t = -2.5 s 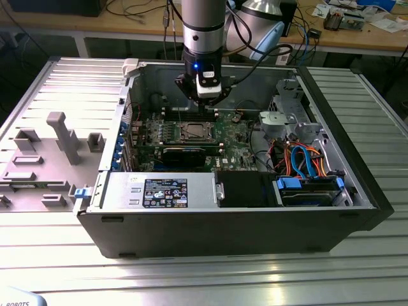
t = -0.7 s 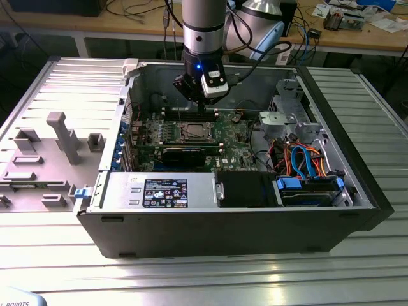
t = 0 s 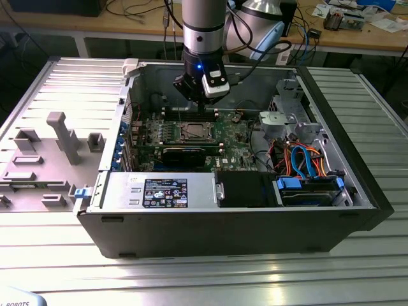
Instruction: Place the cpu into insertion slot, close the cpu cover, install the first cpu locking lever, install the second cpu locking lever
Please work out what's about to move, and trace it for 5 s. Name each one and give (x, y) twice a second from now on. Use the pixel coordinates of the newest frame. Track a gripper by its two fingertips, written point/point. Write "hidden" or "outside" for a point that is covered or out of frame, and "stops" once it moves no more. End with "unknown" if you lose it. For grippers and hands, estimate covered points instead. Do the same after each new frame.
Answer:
gripper: (202, 113)/(202, 113) (201, 113)/(201, 113) (201, 113)/(201, 113) (201, 113)/(201, 113) (201, 113)/(200, 113) (199, 112)/(199, 112) (190, 112)/(190, 112) (186, 112)/(185, 112) stops

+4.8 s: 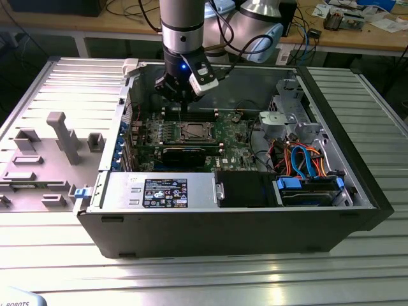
gripper: (185, 112)/(184, 112) (182, 112)/(182, 112) (182, 112)/(182, 112) (179, 112)/(179, 112) (175, 112)/(175, 112) (173, 111)/(173, 111) stops

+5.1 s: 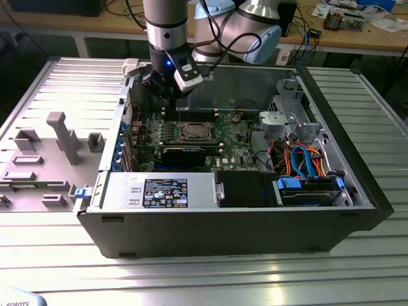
metal CPU locking lever: (179, 115) (180, 115) (180, 114) (182, 114) (188, 115) (191, 116) stops
gripper: (173, 109)/(173, 109) (173, 107)/(173, 107) (173, 106)/(173, 106) (177, 106)/(177, 106) (179, 106)/(179, 106) (179, 106)/(179, 106) (179, 106)/(179, 106) (179, 107)/(179, 107) (180, 108)/(180, 108) (182, 109)/(182, 109) (184, 110)/(184, 110)

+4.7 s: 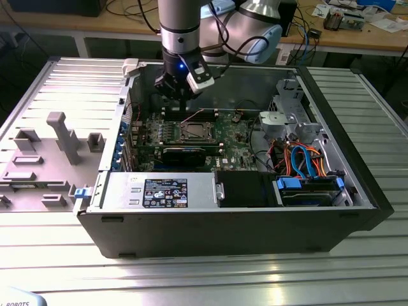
gripper: (183, 109)/(183, 109) (185, 110)/(185, 110) (188, 112)/(188, 112) (191, 113)/(190, 113) (192, 114)/(192, 114) (193, 113)/(192, 113) (193, 114)/(192, 114) (193, 114)/(192, 114) (194, 113)/(194, 113) (196, 114)/(196, 114) (198, 116)/(198, 116)

